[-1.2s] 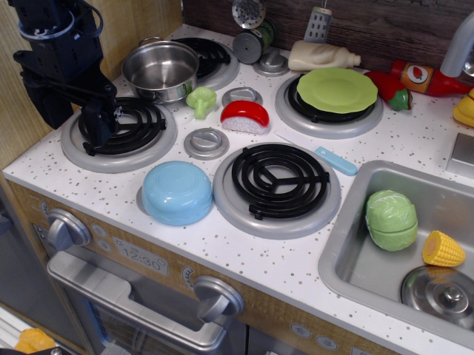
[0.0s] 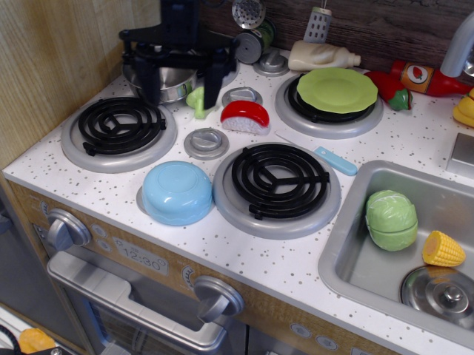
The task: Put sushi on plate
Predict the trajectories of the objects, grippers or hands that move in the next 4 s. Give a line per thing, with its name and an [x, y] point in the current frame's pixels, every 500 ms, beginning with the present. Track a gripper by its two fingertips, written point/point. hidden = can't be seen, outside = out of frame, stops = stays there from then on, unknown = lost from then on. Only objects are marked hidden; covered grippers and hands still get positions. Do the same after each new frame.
red and white sushi: [245, 117] [245, 117] [245, 117] [245, 117] [245, 117] [250, 114] [278, 95] [310, 85] [333, 84]
black gripper: [153, 104]/[210, 108] [205, 96]/[244, 83] [232, 108]/[262, 89] [238, 124]/[263, 103] [233, 129]/[255, 110] [235, 128]/[254, 109] [260, 109]/[282, 90] [291, 98]/[314, 80] [315, 97]/[338, 78]

